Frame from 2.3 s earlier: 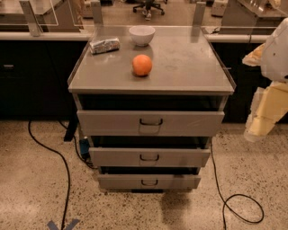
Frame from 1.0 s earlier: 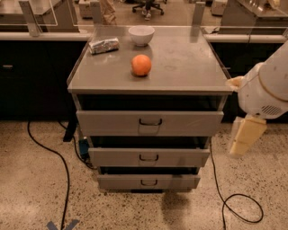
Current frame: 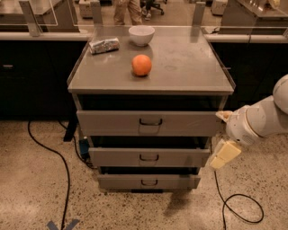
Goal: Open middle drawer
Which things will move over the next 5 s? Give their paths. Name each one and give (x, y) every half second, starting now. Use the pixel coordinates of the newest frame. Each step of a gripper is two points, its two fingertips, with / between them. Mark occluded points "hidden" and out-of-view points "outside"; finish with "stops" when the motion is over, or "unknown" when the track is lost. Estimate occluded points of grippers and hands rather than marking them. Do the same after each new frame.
robot gripper: (216, 114)/(211, 168) (212, 120)/(207, 172) (207, 123)/(203, 177) (202, 128)/(197, 183) (199, 138)/(190, 190) (194, 147)/(183, 196) (189, 153)/(179, 200) (184, 155)/(176, 200) (177, 150)/(170, 194) (172, 147)/(165, 190) (176, 153)/(166, 192)

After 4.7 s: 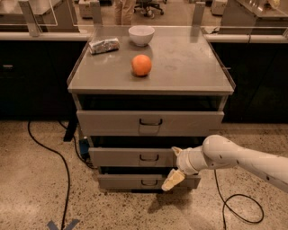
gray drawer with black handle: (149, 153) (149, 153) (149, 153) (149, 153) (149, 153) (149, 153) (149, 153) (149, 154) (149, 156) (149, 157) (149, 159)
robot gripper: (172, 148)/(164, 189) (176, 153)/(165, 192) (175, 152)/(165, 192) (174, 148)/(164, 188) (174, 147)/(163, 185) (173, 146)/(162, 182) (173, 146)/(161, 182) (173, 148)/(161, 184) (173, 150)/(162, 186) (173, 152)/(162, 189) (171, 154)/(162, 193)

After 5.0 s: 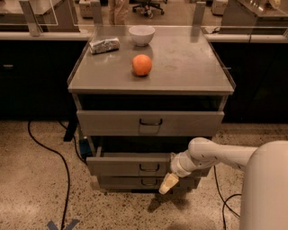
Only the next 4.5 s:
gray drawer with black handle: (149, 159) (149, 164) (149, 166) (149, 166) (149, 168) (149, 172) (149, 172) (149, 173) (149, 176) (149, 179)
robot gripper: (171, 154)/(162, 193) (173, 161)/(164, 200) (174, 164)/(165, 203) (174, 165)/(166, 204) (174, 168)/(166, 207) (174, 175)/(169, 215) (172, 174)/(168, 214) (173, 178)/(170, 220) (175, 184)/(173, 228) (181, 191)/(179, 228)

